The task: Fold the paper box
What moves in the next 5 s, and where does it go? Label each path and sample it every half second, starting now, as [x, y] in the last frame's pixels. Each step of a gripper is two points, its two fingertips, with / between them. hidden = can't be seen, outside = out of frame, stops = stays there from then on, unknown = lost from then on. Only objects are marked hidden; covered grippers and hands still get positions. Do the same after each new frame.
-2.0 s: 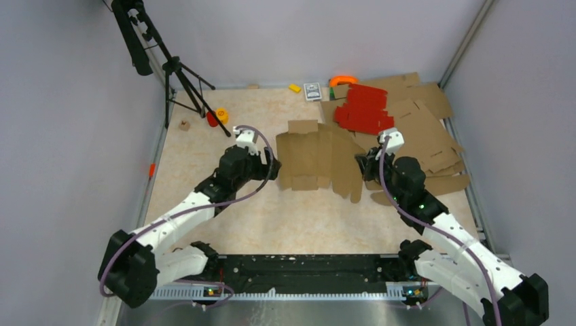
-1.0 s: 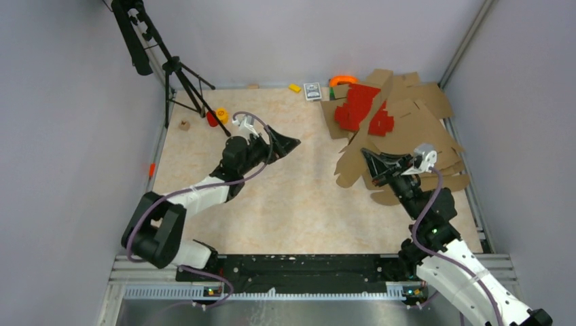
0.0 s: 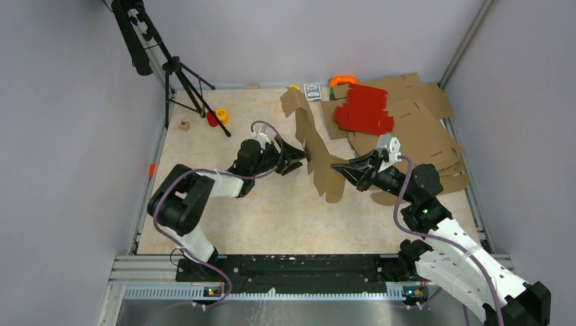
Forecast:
brown cardboard box blank: [315, 149] [313, 151] [309, 151] [304, 155] [308, 150] [306, 151] [313, 149] [316, 159] [320, 157] [324, 154] [325, 153]
robot's left gripper: [302, 162]/[308, 154] [303, 168]/[305, 166] [293, 177]/[297, 171] [288, 169]/[292, 159] [291, 163]/[293, 158] [292, 162]/[293, 159] [291, 165]/[291, 165] [293, 185]/[293, 185] [297, 188]/[297, 188] stops
robot's right gripper: [332, 162]/[332, 162] [334, 161]/[334, 161] [335, 160]/[335, 160] [335, 160]/[335, 160] [336, 159]/[336, 159] [337, 159]/[337, 159] [344, 153]/[344, 153] [341, 160]/[341, 160] [340, 153]/[340, 153] [344, 145]/[344, 145] [349, 136]/[349, 136]

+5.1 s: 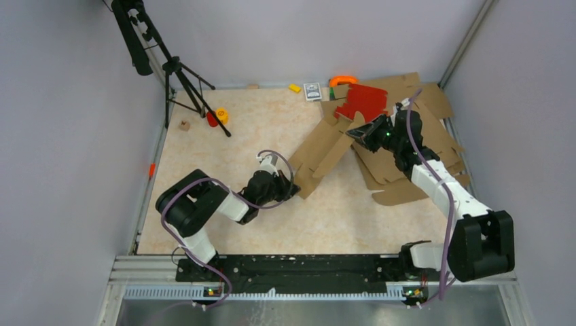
brown cardboard box blank: [325, 153] [324, 155] [325, 160] [324, 164] [320, 170] [316, 170] stops
robot's left gripper: [299, 188]/[299, 188] [300, 191]/[300, 191] [301, 193]/[301, 193] [304, 195]/[304, 195] [304, 195]/[304, 195] [283, 190]/[291, 189] [272, 163]/[290, 165] [293, 156]/[293, 156] [302, 161]/[302, 161] [310, 159]/[310, 159] [285, 155]/[295, 156]
robot's right gripper: [348, 132]/[348, 132] [344, 136]/[344, 136] [341, 152]/[341, 152] [327, 160]/[327, 160] [322, 175]/[322, 175] [323, 176]/[323, 176] [322, 178]/[322, 178] [321, 179]/[321, 179] stops

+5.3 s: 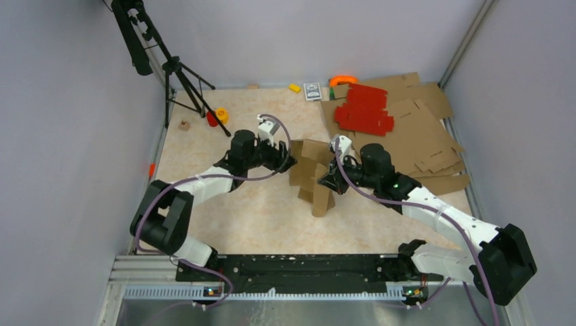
brown cardboard box blank: [314, 173] [314, 171] [317, 171] [319, 168] [324, 169] [327, 170] [332, 170] [335, 170] [338, 170] stops
robot's left gripper: [283, 155]/[296, 161] [297, 164]/[297, 164] [302, 167]/[302, 167] [298, 170]/[298, 170] [302, 169]/[302, 169] [309, 169]/[309, 169] [312, 171]/[312, 171] stops
robot's right gripper: [318, 180]/[318, 180] [317, 180]/[317, 180] [317, 178]/[317, 178] [328, 176]/[329, 176] [336, 180]/[336, 180] [329, 186]/[329, 186] [346, 183]/[347, 182] [347, 184]/[359, 180] [347, 172]/[371, 165] [345, 151]/[367, 144] [341, 138]/[367, 134]

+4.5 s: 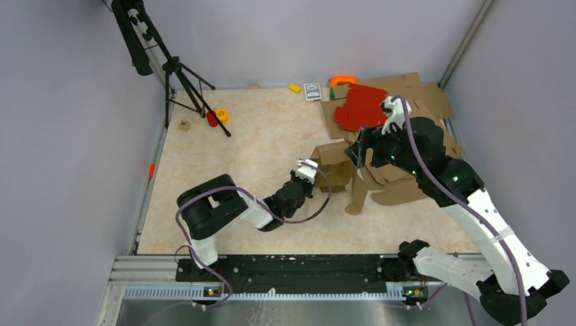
brown cardboard box blank: [339, 170] [340, 171] [340, 172] [341, 172] [342, 173] [343, 174] [344, 175] [345, 176] stops
robot's left gripper: [313, 173]/[313, 173] [314, 173]/[314, 173] [314, 173]/[314, 173] [314, 173]/[314, 173] [315, 174]/[315, 174] [315, 174]/[316, 175] [315, 175]/[318, 177] [318, 176]/[318, 176] [319, 176]/[324, 179] [312, 173]/[323, 181] [306, 171]/[320, 182]
robot's right gripper: [347, 148]/[368, 143] [341, 136]/[366, 133] [345, 134]/[364, 135] [342, 144]/[363, 143] [336, 146]/[355, 146] [335, 153]/[354, 154] [335, 153]/[353, 154] [336, 154]/[353, 155] [336, 159]/[354, 161] stops

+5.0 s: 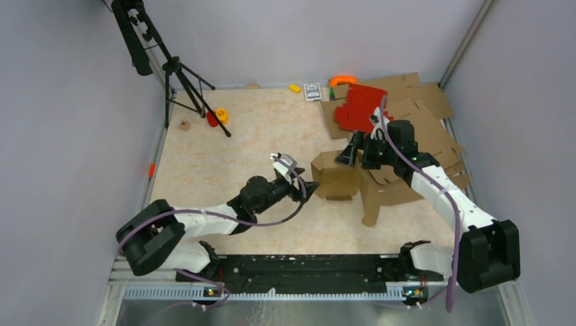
brown cardboard box blank: [345, 180] [345, 180] [346, 181] [342, 181] [338, 180] [340, 180] [340, 180] [337, 179] [334, 179] [332, 184] [333, 187]
robot's left gripper: [306, 170]/[319, 181] [299, 157]/[310, 165] [307, 158]/[315, 164] [314, 158]/[320, 164] [315, 159]/[320, 165] [299, 162]/[313, 174] [304, 172]/[312, 177] [314, 172]/[314, 172] [314, 164]/[314, 164] [314, 165]/[314, 165] [312, 178]/[312, 178]
robot's right gripper: [336, 159]/[354, 161] [336, 159]/[353, 161] [336, 159]/[353, 161] [335, 161]/[352, 162] [333, 160]/[349, 161] [335, 164]/[352, 164] [335, 168]/[352, 167] [335, 171]/[350, 169] [333, 179]/[349, 174] [331, 178]/[346, 176] [332, 172]/[347, 175]

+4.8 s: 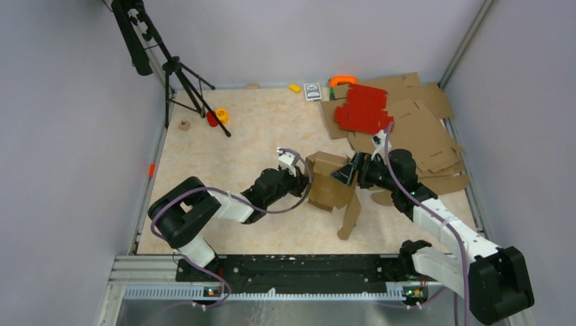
brown cardboard box blank: [333, 186] [334, 187] [336, 185] [337, 184] [337, 184] [336, 186] [330, 187] [324, 183] [317, 170] [324, 164] [329, 167]
robot's left gripper: [312, 178]/[312, 178] [311, 176]/[311, 176] [310, 175]/[310, 175] [310, 174]/[310, 174] [311, 175]/[311, 175] [312, 176]/[312, 176] [312, 178]/[312, 178] [312, 173]/[312, 173] [299, 168]/[299, 168] stops
robot's right gripper: [332, 173]/[346, 174] [335, 178]/[351, 181] [336, 171]/[353, 172] [345, 151]/[358, 156] [361, 151]/[362, 152] [353, 178]/[353, 178] [340, 189]/[341, 190] [336, 188]/[341, 189] [326, 167]/[328, 168] [321, 151]/[323, 151] [327, 160]/[330, 160]

